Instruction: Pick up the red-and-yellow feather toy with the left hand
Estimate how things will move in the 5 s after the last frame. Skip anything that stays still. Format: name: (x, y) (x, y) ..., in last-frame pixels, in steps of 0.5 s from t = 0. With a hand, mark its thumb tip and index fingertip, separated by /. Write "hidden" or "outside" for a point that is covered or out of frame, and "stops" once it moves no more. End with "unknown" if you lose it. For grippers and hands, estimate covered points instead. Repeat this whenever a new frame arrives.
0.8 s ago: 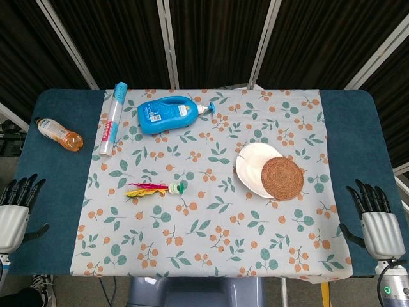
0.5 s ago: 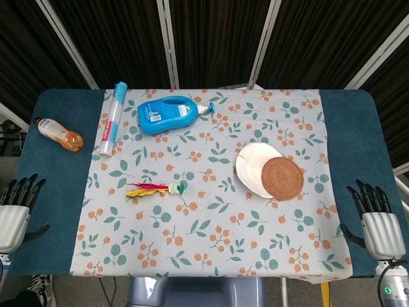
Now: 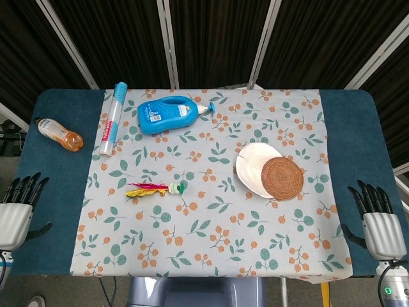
red-and-yellow feather shuttlecock toy: (156, 189) (156, 189) (156, 189) (156, 189) (156, 189) (156, 189) (157, 186) (157, 182) (148, 171) (148, 173) (147, 181)
left robot hand: (51, 223)/(49, 178) (78, 189)/(71, 157) (107, 178)/(101, 151) (124, 179)/(121, 152) (129, 181)/(127, 152) (131, 181)/(130, 154) (134, 174)/(134, 147) (141, 160)/(142, 134) (150, 155)/(151, 129) (147, 156)/(149, 130) (147, 159)/(150, 134)

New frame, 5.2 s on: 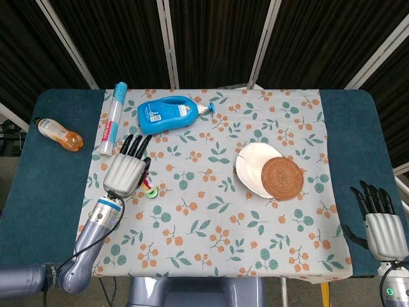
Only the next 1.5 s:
left robot hand: (148, 161)/(151, 136) (150, 175)/(160, 141) (101, 193)/(106, 158) (52, 211)/(52, 175)

